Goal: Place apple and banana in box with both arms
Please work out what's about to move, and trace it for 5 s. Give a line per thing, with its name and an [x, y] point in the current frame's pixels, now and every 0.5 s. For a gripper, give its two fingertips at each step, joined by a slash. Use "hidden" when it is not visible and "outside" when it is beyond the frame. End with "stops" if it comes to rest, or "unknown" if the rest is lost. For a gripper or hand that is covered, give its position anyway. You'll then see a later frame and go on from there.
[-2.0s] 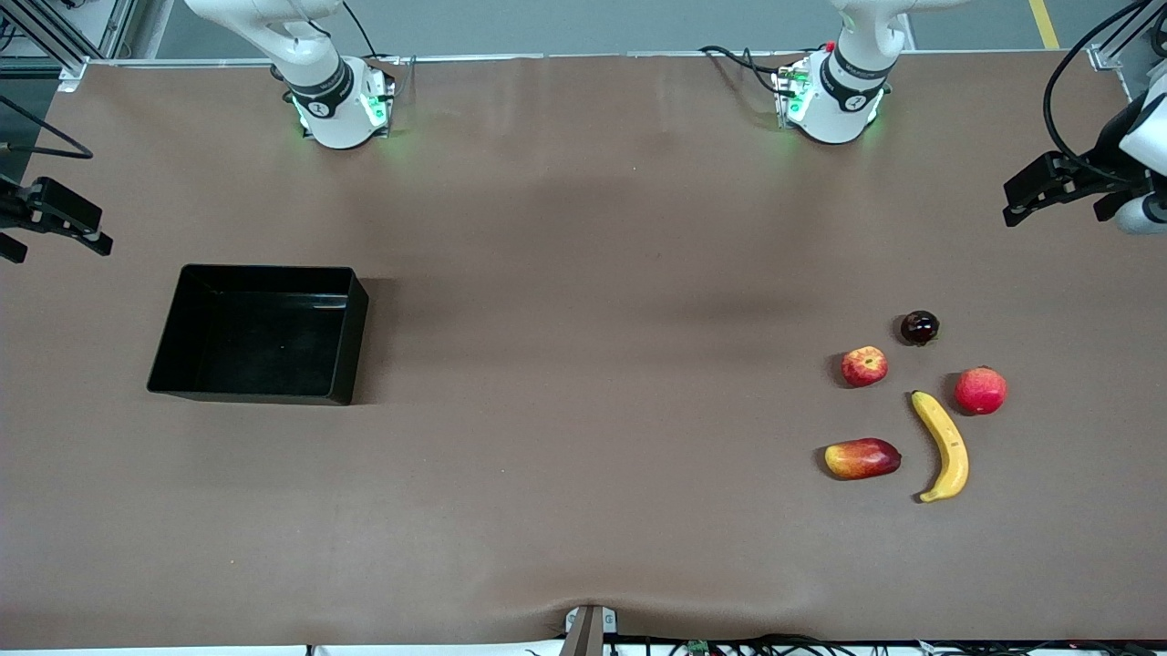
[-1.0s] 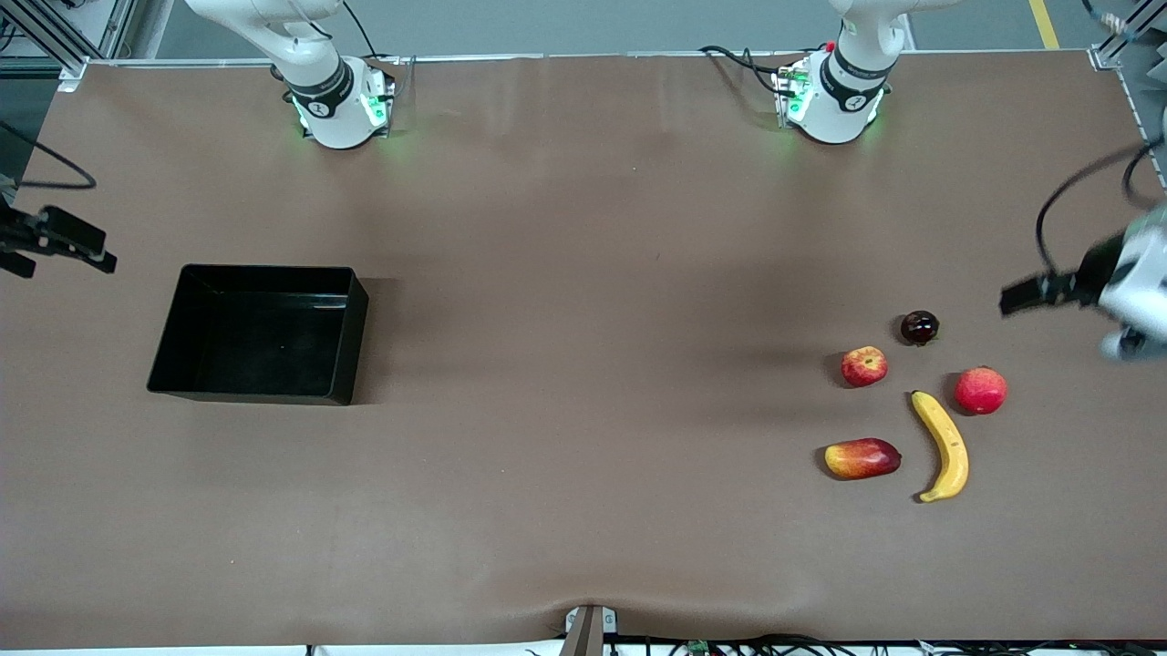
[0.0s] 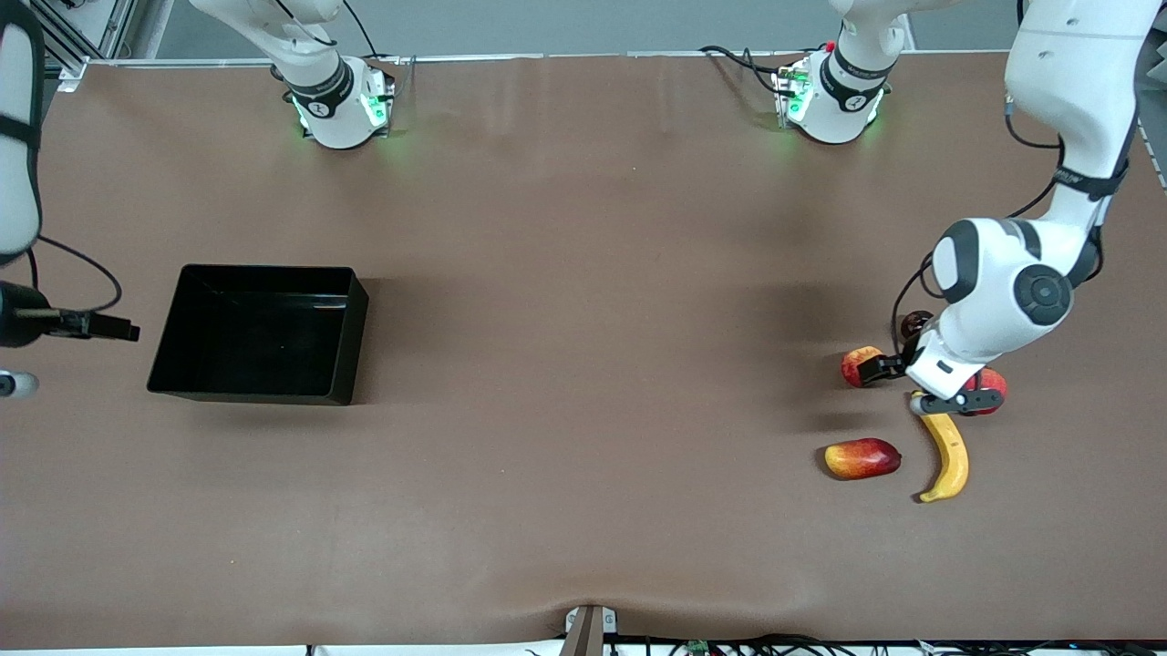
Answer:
black box: [259, 333] [259, 333] [259, 333] [262, 333] [249, 324] [294, 300] [403, 308] [529, 332] [607, 356] [626, 363] [627, 361]
red-yellow apple: [864, 366] [864, 366] [864, 366] [876, 365] [913, 350] [907, 340] [905, 339] [889, 334] [875, 331] [864, 333] [852, 337]
robot's left gripper: [864, 382]/[911, 377] [841, 380]/[886, 375] [839, 370]/[878, 366] [852, 367]/[884, 363] [889, 351]/[927, 346] [881, 341]/[921, 333] [876, 341]/[917, 332] [866, 336]/[909, 327] [850, 330]/[893, 321] [846, 331]/[888, 321] [827, 338]/[868, 328]
robot's right gripper: [73, 330]/[133, 334] [96, 342]/[147, 347] [154, 338]/[195, 339] [181, 328]/[187, 328] [159, 322]/[162, 322] [186, 323]/[189, 322] [294, 318]/[297, 317] [423, 320]/[426, 320] [523, 339]/[526, 339] [536, 348]/[550, 350] [461, 334]/[517, 337]

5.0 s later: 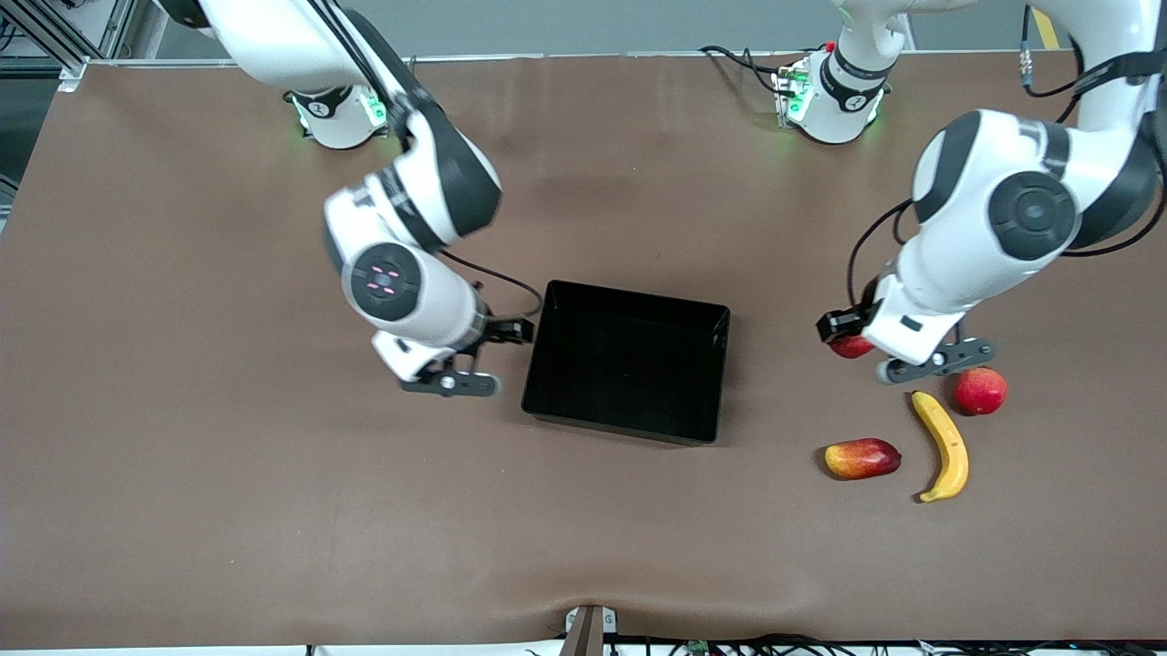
red-yellow apple: [852, 337] hidden hidden hidden hidden [662, 350] stops
robot's left gripper: [829, 338]/[870, 328] [751, 348]/[790, 337] [656, 339]/[693, 331] [648, 352]/[683, 346] [640, 352]/[675, 347] [661, 371]/[714, 360] [833, 401]/[892, 397] [906, 429]/[964, 428] [938, 444]/[992, 443] [941, 449]/[972, 448] [968, 457]/[988, 457]
robot's right gripper: [465, 336]/[520, 339] [340, 326]/[404, 337] [150, 304]/[224, 316] [29, 316]/[106, 318] [65, 285]/[137, 285] [15, 266]/[92, 269] outside/[79, 264] [23, 251]/[96, 261] stops

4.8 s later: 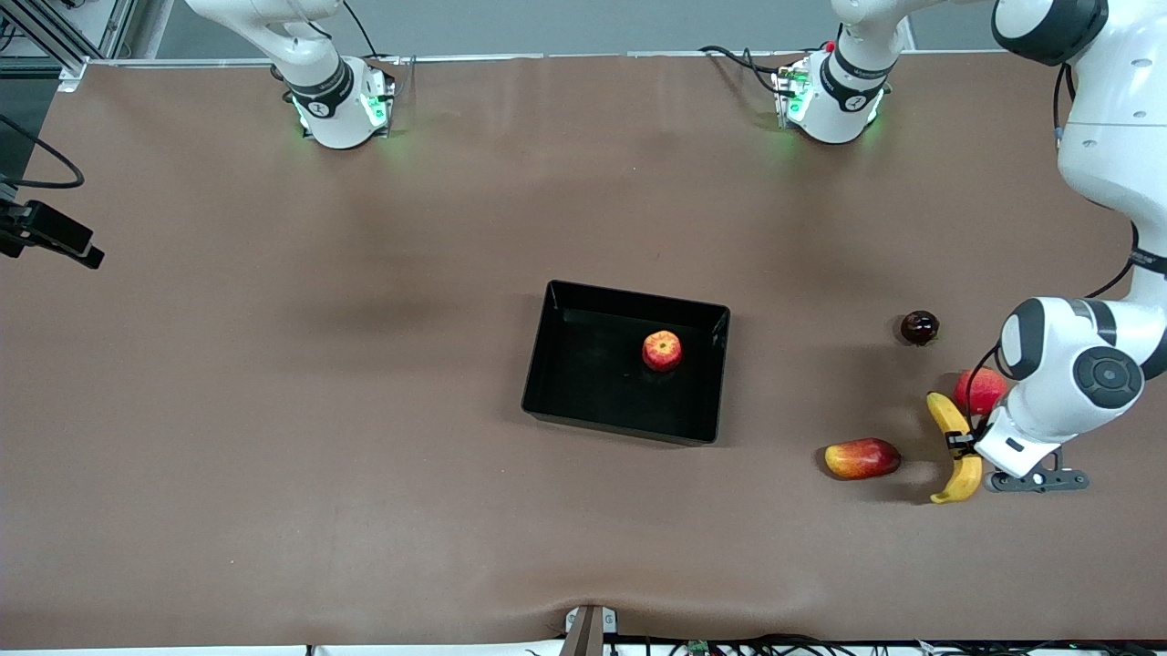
yellow banana: [959, 448] [921, 420] [872, 392] [769, 371] [667, 350] [665, 364] [654, 370] [633, 367] [611, 364] [600, 365] [600, 368]
robot's left gripper: [958, 456]/[977, 455] [964, 443]/[987, 443] [868, 399]/[891, 398] [740, 366]/[762, 367] [668, 349]/[688, 350] [650, 359]/[669, 359] [685, 385]/[704, 385] [657, 370]/[676, 371] [613, 364]/[632, 367] [598, 367]/[616, 370] [608, 388]/[650, 393]

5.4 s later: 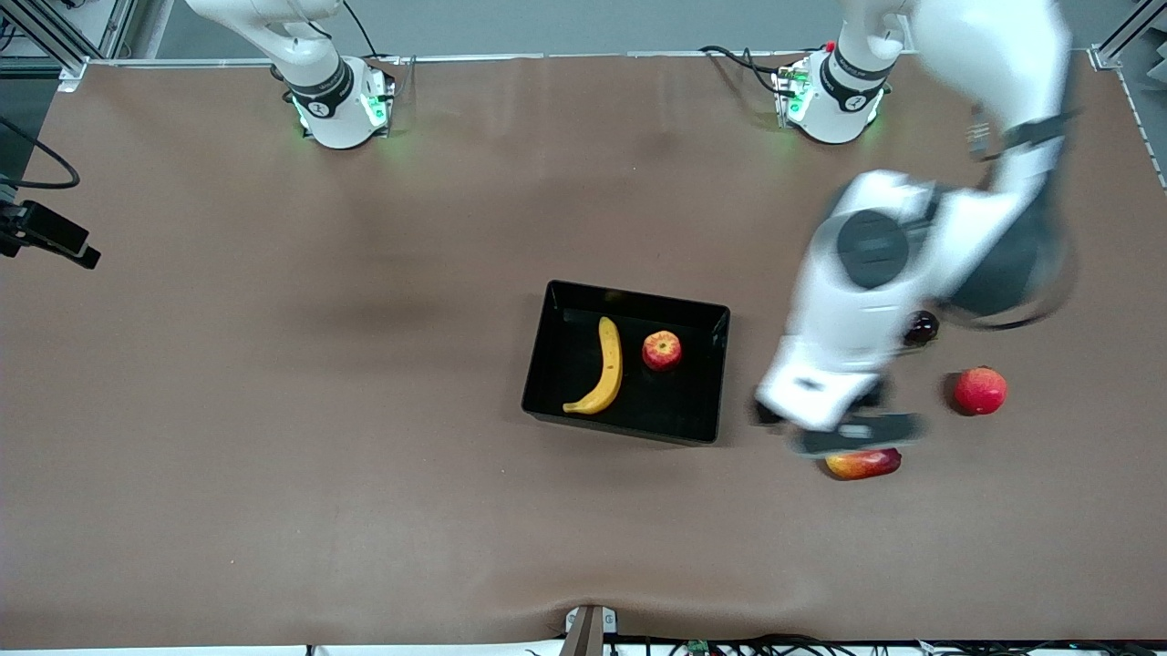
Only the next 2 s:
robot's left gripper: [765, 427]/[832, 417] [947, 394]/[1027, 385] [1002, 303]/[1082, 299] [988, 261]/[1064, 255] [986, 260]/[1062, 254]

